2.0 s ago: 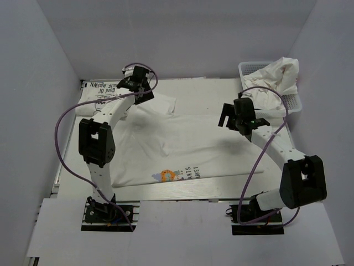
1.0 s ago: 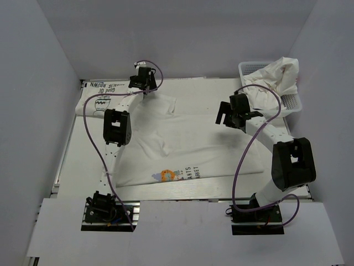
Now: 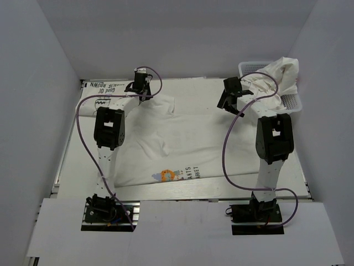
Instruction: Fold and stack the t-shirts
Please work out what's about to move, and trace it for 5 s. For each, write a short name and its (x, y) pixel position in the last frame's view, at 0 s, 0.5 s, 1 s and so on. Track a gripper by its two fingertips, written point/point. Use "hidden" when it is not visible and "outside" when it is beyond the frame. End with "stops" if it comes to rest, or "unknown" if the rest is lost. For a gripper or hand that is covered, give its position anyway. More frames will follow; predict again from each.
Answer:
white t-shirt with colourful SpongeBob print: (183, 144) (183, 144) (183, 144) (183, 144) (184, 146) (187, 152) (187, 156) stops
robot's left gripper: (148, 96)/(148, 96) (148, 93)/(148, 93) (150, 104)/(150, 104) (150, 100)/(150, 100) (150, 107)/(150, 107) (142, 135)/(142, 135) (137, 150)/(137, 150) (133, 182)/(143, 176) (133, 162)/(148, 153) (152, 157)/(167, 152) (171, 162)/(180, 162)
robot's right gripper: (224, 108)/(239, 114) (226, 110)/(239, 117) (226, 110)/(238, 118) (232, 114)/(235, 116) (235, 120)/(235, 120) (237, 123)/(237, 123) (243, 134)/(243, 134) (241, 149)/(250, 155) (237, 138)/(253, 147) (242, 139)/(250, 143) (247, 123)/(247, 123)

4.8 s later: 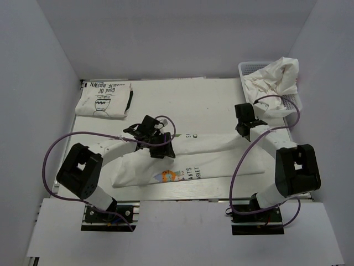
white t-shirt with colourful SpongeBob print: (187, 157) (187, 158) (187, 158) (189, 156) (200, 140) (195, 137) (195, 137) (195, 137) (195, 137) (196, 136) (197, 122)
robot's left gripper: (166, 158)/(175, 157) (176, 174)/(186, 176) (163, 156)/(180, 158) (144, 164)/(162, 161) (178, 106)/(193, 105) (195, 94)/(206, 91) (187, 87)/(200, 84) (166, 136)/(180, 136) (159, 192)/(172, 191) (172, 190)/(172, 190) (182, 149)/(182, 149)
robot's right gripper: (246, 129)/(246, 129) (250, 136)/(253, 139) (259, 129)/(272, 141) (226, 133)/(240, 140) (213, 151)/(227, 157) (189, 193)/(199, 187) (193, 182)/(205, 175) (204, 198)/(218, 194) (201, 195)/(213, 195) (209, 193)/(209, 193) (211, 158)/(211, 158)

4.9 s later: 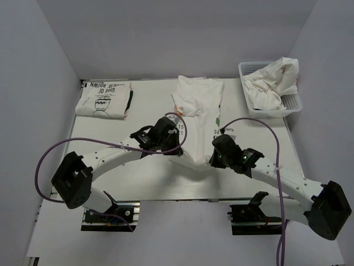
white t-shirt with colourful SpongeBob print: (197, 123) (197, 116) (196, 115) (196, 115) (196, 115) (194, 119) (190, 125) (186, 127) stops
robot's left gripper: (182, 153)/(182, 153) (179, 121)/(179, 121) (172, 114)/(187, 112) (160, 122)/(176, 120) (170, 147)/(174, 146) (173, 148)/(173, 148) (170, 142)/(170, 142) (167, 113)/(167, 113) (168, 102)/(168, 102) (156, 107)/(171, 104) (160, 110)/(175, 109)
robot's right gripper: (211, 161)/(211, 161) (213, 128)/(213, 128) (207, 118)/(217, 121) (207, 132)/(222, 137) (208, 149)/(214, 151) (211, 151)/(211, 151) (214, 149)/(214, 149) (213, 124)/(213, 124) (211, 110)/(211, 110) (203, 108)/(216, 113) (197, 107)/(209, 110)

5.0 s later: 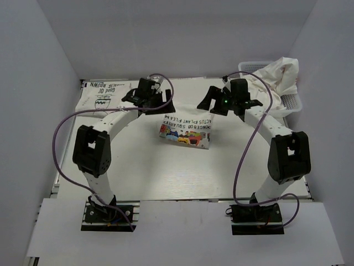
white t-shirt with colourful SpongeBob print: (186, 126) (186, 126) (186, 126) (184, 125) (183, 124) (183, 124) (188, 124) (181, 122) (149, 109) (126, 100) (118, 95)
robot's left gripper: (159, 112)/(174, 111) (169, 137)/(180, 136) (167, 132)/(180, 132) (174, 117)/(185, 116) (164, 111)/(176, 110) (153, 125)/(167, 123) (167, 122)/(171, 121) (165, 118)/(165, 118) (135, 93)/(135, 93) (115, 81)/(115, 81) (107, 74)/(107, 74)
robot's right gripper: (198, 107)/(210, 111) (194, 108)/(204, 113) (194, 103)/(206, 106) (193, 134)/(201, 138) (197, 134)/(207, 137) (206, 131)/(218, 132) (207, 136)/(221, 137) (211, 137)/(225, 138) stops

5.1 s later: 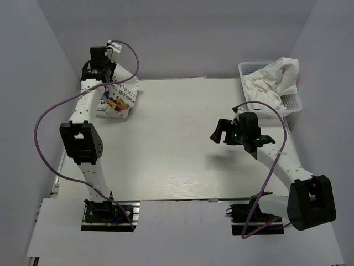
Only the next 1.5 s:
white t-shirt with colourful SpongeBob print: (117, 94) (110, 99) (107, 100) (106, 100)
robot's left gripper: (105, 74)/(105, 74) (92, 86)/(92, 86) (76, 85)/(94, 86) (102, 88)/(119, 84)

